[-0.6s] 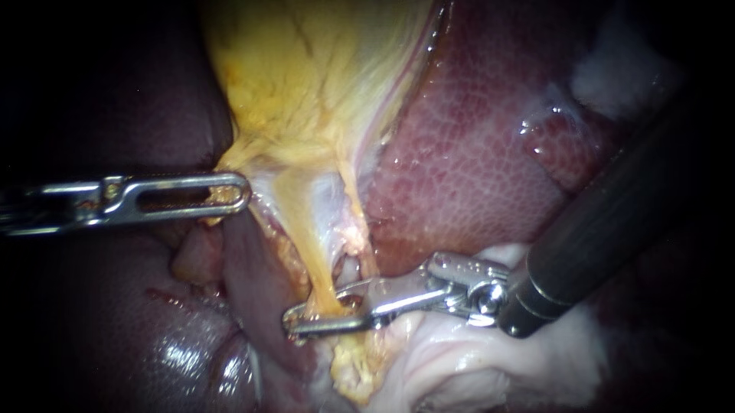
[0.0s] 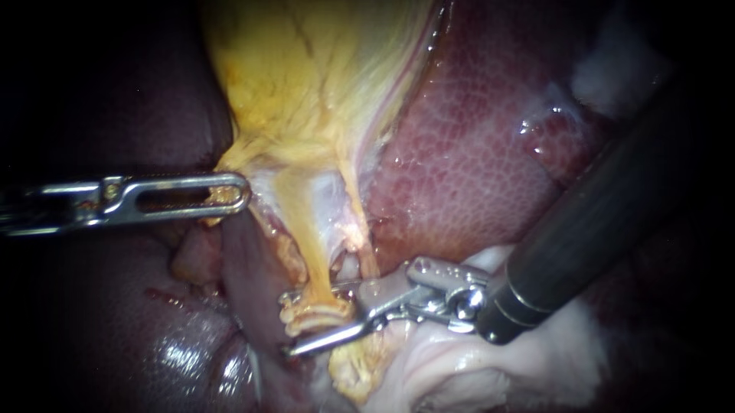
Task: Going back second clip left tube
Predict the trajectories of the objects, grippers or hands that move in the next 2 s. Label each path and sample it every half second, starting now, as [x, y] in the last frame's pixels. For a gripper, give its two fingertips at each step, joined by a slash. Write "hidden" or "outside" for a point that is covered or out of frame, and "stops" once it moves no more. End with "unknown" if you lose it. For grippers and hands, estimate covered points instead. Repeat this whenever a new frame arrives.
white surgical clip: [318, 306] [323, 298] [326, 297] [333, 305] [345, 310]
yellow gallbladder with ducts: [324, 109] [324, 109] [324, 109] [333, 111] [346, 112]
left gripper: [249, 192]/[247, 197] [249, 192]/[247, 198] [250, 193]/[247, 199] [275, 203]/[273, 208] [312, 216]/[310, 221]
right gripper: [281, 298]/[289, 351] [306, 282]/[310, 333] [360, 250]/[367, 305] [433, 209]/[449, 272] [454, 197]/[472, 263]

